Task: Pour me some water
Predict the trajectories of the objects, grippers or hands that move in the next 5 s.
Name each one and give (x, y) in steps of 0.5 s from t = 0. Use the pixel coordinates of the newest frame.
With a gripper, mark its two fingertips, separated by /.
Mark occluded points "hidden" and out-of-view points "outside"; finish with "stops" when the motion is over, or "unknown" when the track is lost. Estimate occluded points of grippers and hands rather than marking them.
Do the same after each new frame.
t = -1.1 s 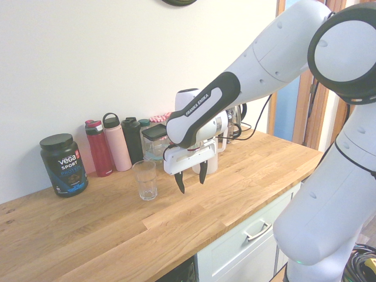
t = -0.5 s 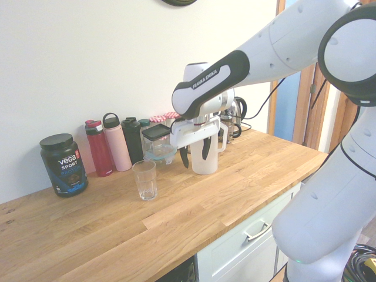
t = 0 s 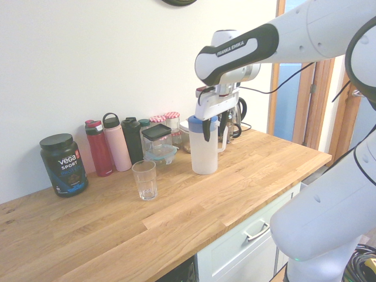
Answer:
translucent pitcher with blue lid: (205, 144) (205, 144) (204, 143) (204, 143) (203, 143) (203, 142) (198, 136) (184, 134) (172, 144) (170, 151) (176, 156)
white gripper with black fingers: (207, 142)/(221, 133) (219, 132)/(232, 123) (213, 140)/(227, 129) (214, 139)/(225, 130) (215, 137)/(223, 132) (217, 135)/(221, 133) (212, 129)/(216, 126) (197, 124)/(201, 121) (185, 130)/(188, 126) (180, 136)/(183, 132) (182, 139)/(183, 135)

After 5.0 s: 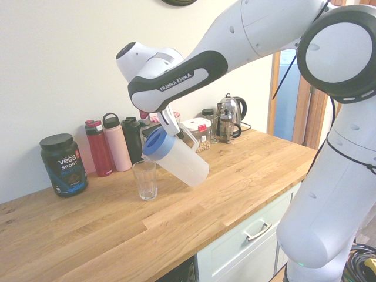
translucent pitcher with blue lid: (176, 156) (181, 156) (182, 155) (183, 155) (190, 148) (203, 135) (207, 133) (207, 135) (207, 137) (211, 140) (209, 141)
white gripper with black fingers: (182, 139)/(183, 135) (184, 139)/(186, 135) (184, 138)/(186, 134) (184, 137)/(186, 133) (194, 131)/(196, 127) (213, 119)/(216, 116) (220, 118)/(223, 116) (220, 123)/(223, 121) (221, 128)/(224, 126) (225, 132)/(229, 130) (224, 135)/(232, 129)

